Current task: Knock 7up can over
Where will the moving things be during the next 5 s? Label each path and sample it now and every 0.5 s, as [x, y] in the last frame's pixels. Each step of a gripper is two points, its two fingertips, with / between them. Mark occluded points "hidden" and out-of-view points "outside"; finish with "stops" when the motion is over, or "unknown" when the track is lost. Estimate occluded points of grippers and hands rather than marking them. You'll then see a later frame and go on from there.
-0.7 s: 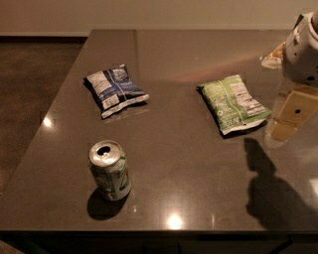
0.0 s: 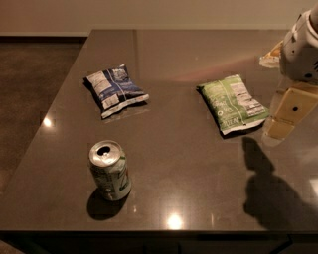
7up can: [110, 170] [110, 170] [110, 170] [110, 170] [110, 170] [110, 170] [110, 170] [111, 168] [113, 160] [121, 149] [138, 138]
robot gripper: [269, 142]/[260, 62] [234, 150]/[229, 68] [199, 159]/[197, 74] [164, 174]/[165, 88] [142, 196]/[143, 109] [123, 202]/[127, 114] [113, 199]/[117, 122] [108, 190]/[113, 128] [106, 172]/[112, 129] [113, 155]/[118, 125] [130, 143]/[134, 115]

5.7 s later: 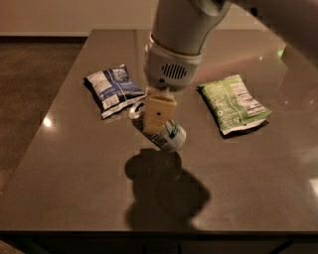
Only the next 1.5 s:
7up can: [157, 126] [154, 131] [131, 137] [108, 141]
robot gripper: [150, 132]/[153, 107] [148, 138]/[150, 112] [145, 154]/[147, 104] [142, 168]/[146, 94]

